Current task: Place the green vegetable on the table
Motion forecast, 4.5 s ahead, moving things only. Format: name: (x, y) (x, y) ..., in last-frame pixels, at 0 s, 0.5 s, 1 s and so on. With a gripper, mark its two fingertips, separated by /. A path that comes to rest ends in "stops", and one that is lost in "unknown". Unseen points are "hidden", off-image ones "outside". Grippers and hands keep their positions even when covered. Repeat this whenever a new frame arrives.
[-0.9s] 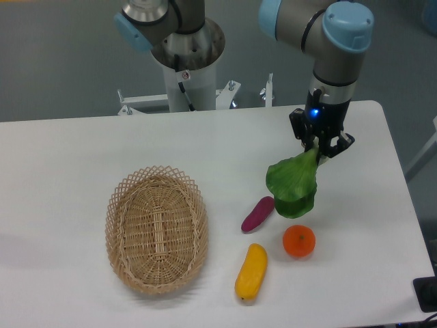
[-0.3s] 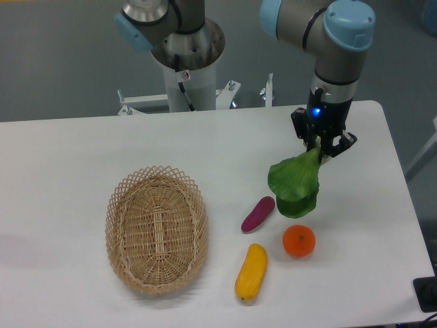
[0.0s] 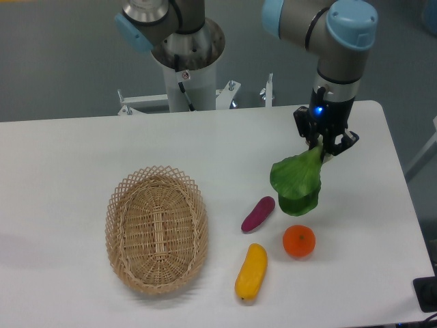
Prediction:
green leafy vegetable: (299, 179) (309, 172) (320, 178) (314, 178) (316, 182) stops
gripper: (320, 160)/(311, 155) (331, 155)/(323, 149) (344, 166)/(337, 160) (336, 163)/(329, 157) (343, 171)/(319, 148) (355, 179)/(325, 158) (364, 181)/(326, 164) (379, 148)/(337, 131) stops

